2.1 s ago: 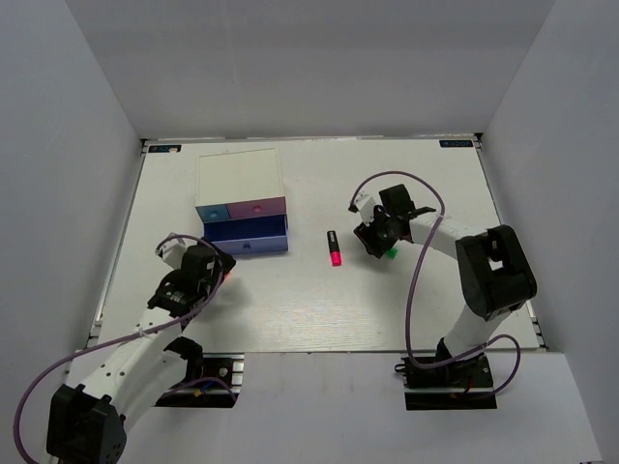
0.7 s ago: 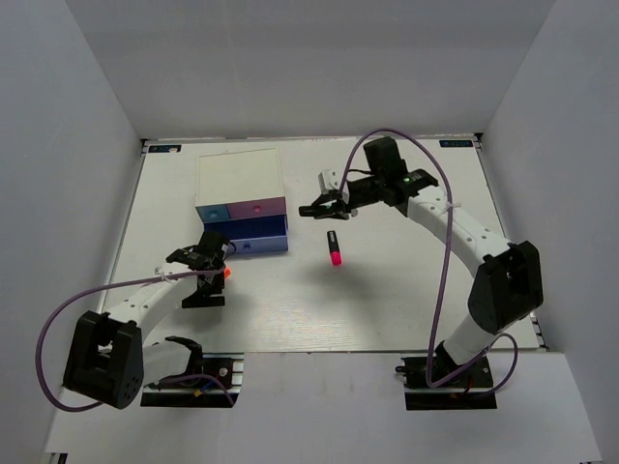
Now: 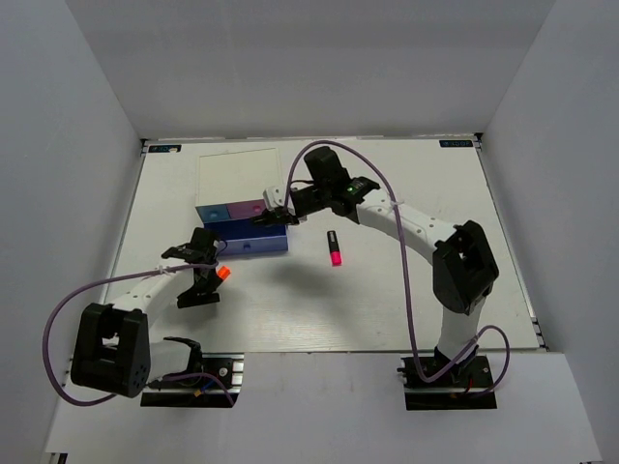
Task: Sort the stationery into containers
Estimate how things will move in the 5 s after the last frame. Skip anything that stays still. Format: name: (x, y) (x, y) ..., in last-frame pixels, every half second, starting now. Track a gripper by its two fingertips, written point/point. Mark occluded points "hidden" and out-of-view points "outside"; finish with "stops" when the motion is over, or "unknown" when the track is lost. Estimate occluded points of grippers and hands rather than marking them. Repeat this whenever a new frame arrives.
green-capped black highlighter: (272, 218) (259, 223) (256, 224) (250, 223) stops
orange-capped black highlighter: (215, 283) (215, 284) (206, 271) (197, 262) (195, 262) (192, 266) (191, 268) (191, 270) (195, 273) (200, 260) (212, 246)
robot's left gripper: (212, 295)/(208, 269) (209, 292)/(207, 282) (205, 296)/(204, 290) (206, 268)/(206, 268) (206, 273)/(206, 254) (194, 279)/(192, 261) (190, 280)/(186, 260) (194, 278)/(191, 260) (197, 278)/(196, 269) (202, 263)/(202, 253) (214, 229)/(215, 220)
robot's right gripper: (265, 224)/(262, 214) (251, 228)/(249, 218) (248, 221)/(246, 205) (266, 238)/(265, 224) (292, 247)/(293, 227) (315, 244)/(319, 224) (326, 245)/(331, 225) (332, 244)/(337, 225) (333, 243)/(339, 224) (334, 243)/(340, 225) (337, 247)/(343, 228)

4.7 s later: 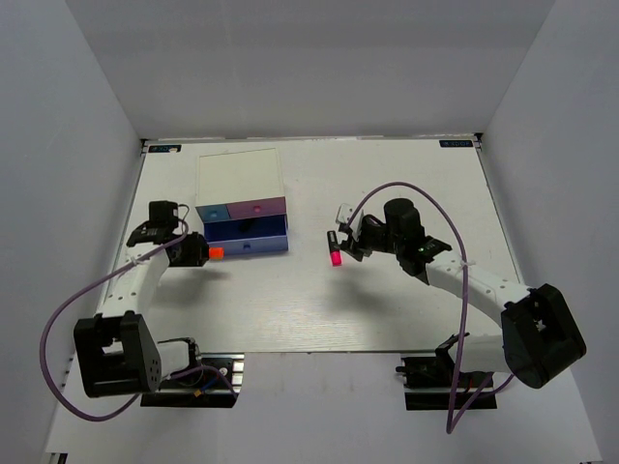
orange-capped black highlighter: (202, 253) (217, 242) (230, 232) stops
pink-capped black highlighter: (334, 248) (334, 248) (334, 248) (334, 248) (334, 248) (334, 248) (325, 242) (282, 222) (257, 224) stops
robot's left gripper: (206, 257)/(206, 248) (220, 230)/(221, 221) (230, 232)/(233, 214) (234, 227)/(237, 213) (219, 246)/(236, 229) (202, 261)/(223, 248) (211, 264)/(233, 252) (215, 273)/(236, 261) (216, 270)/(237, 259) (218, 272)/(239, 261) (234, 257)/(240, 255)
robot's right gripper: (335, 245)/(341, 226) (338, 248)/(344, 229) (341, 247)/(348, 228) (327, 251)/(340, 229) (326, 241)/(344, 229) (330, 248)/(342, 240) (323, 247)/(327, 239) (277, 222)/(276, 212) (252, 230)/(250, 220) (254, 226)/(252, 214) (270, 222)/(268, 204)

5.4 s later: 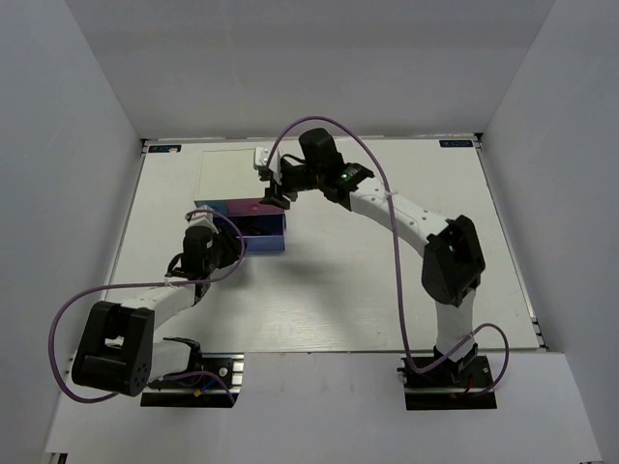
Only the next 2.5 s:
wide blue drawer: (243, 233) (243, 232) (243, 229) (243, 222) (243, 215) (244, 211)
robot's left gripper: (232, 248)/(244, 243) (232, 247)/(244, 242) (232, 244)/(245, 239) (233, 231)/(246, 226) (234, 225)/(246, 219) (227, 232)/(240, 226)
robot's right gripper: (259, 202)/(260, 180) (259, 203)/(261, 184) (260, 197)/(260, 192) (260, 197)/(260, 194) (261, 197)/(261, 194) (262, 215)/(263, 185)

